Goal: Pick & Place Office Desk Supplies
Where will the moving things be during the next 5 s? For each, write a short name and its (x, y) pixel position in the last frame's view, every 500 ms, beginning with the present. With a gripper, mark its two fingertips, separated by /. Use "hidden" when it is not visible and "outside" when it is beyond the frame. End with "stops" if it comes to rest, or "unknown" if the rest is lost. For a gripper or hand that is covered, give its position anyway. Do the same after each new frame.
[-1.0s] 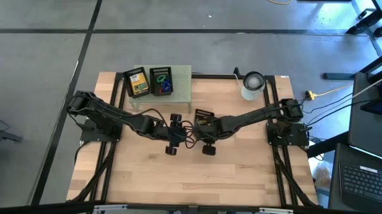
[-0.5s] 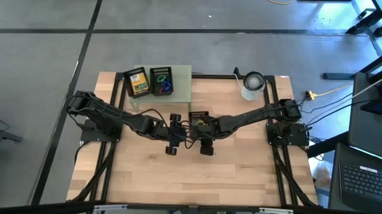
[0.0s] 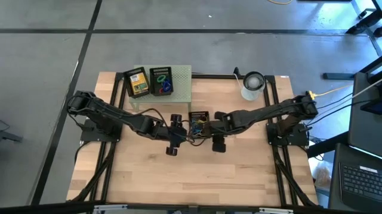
black basket with colorful cords: (199, 125) (199, 125) (199, 125) (201, 126) (205, 123) (202, 106) (192, 89) (183, 84) stops
robot's left gripper: (186, 131)/(185, 139) (196, 134)/(195, 142) (197, 136)/(196, 143) (197, 140)/(197, 141) (199, 137)/(199, 137) (196, 121)/(196, 121) (187, 103)/(187, 104) (181, 97)/(181, 97) (179, 94)/(179, 96) (180, 95)/(181, 100) (168, 103)/(169, 108)
robot's right gripper: (212, 138)/(213, 132) (226, 135)/(227, 130) (224, 136)/(226, 131) (223, 134)/(225, 129) (223, 132)/(225, 128) (221, 132)/(223, 127) (220, 131)/(222, 126) (220, 131)/(222, 126) (220, 131)/(222, 126) (220, 131)/(222, 126) (219, 136)/(221, 132)

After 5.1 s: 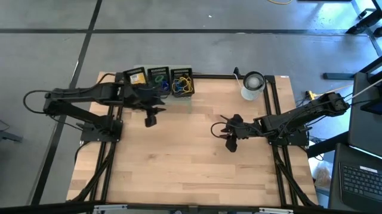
robot's left gripper: (165, 104)/(166, 109) (145, 103)/(146, 107) (139, 106)/(140, 110) (150, 113)/(150, 117) (153, 115)/(153, 119) (153, 114)/(153, 118) (153, 114)/(153, 118) (153, 114)/(153, 118) (153, 114)/(153, 118) (152, 108)/(153, 112) (151, 106)/(152, 110)
robot's right gripper: (220, 136)/(221, 132) (223, 134)/(225, 130) (222, 135)/(224, 130) (219, 139)/(220, 134) (224, 139)/(224, 134) (224, 139)/(224, 134) (224, 139)/(224, 134) (230, 135)/(229, 130) (235, 127)/(234, 122) (241, 116)/(241, 111) (248, 107)/(248, 102)

